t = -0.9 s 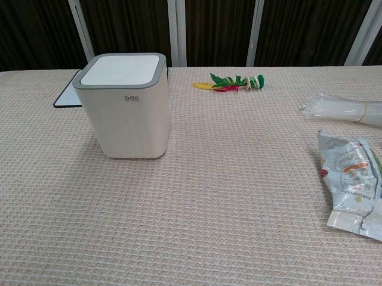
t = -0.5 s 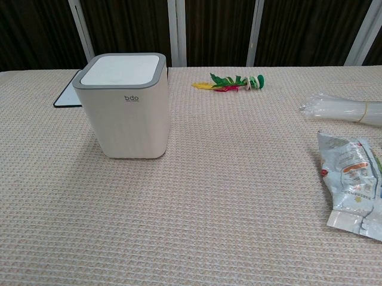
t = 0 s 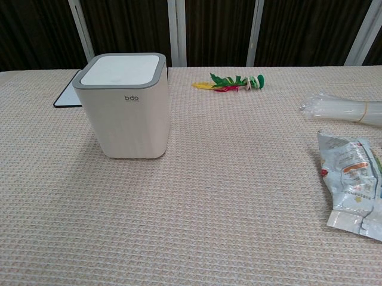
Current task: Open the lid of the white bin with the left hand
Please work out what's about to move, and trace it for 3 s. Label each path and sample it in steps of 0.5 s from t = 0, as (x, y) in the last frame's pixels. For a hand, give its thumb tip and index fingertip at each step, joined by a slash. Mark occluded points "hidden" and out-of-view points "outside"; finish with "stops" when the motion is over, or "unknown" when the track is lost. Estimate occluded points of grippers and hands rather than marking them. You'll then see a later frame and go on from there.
white bin with hinged lid: (125, 104) (125, 104) (125, 104) (125, 104) (126, 104) (128, 100) (127, 85)
left robot hand: outside outside (5, 40)/(29, 13) (46, 51)/(75, 34) (90, 83)/(117, 69) (101, 94)/(128, 77) outside

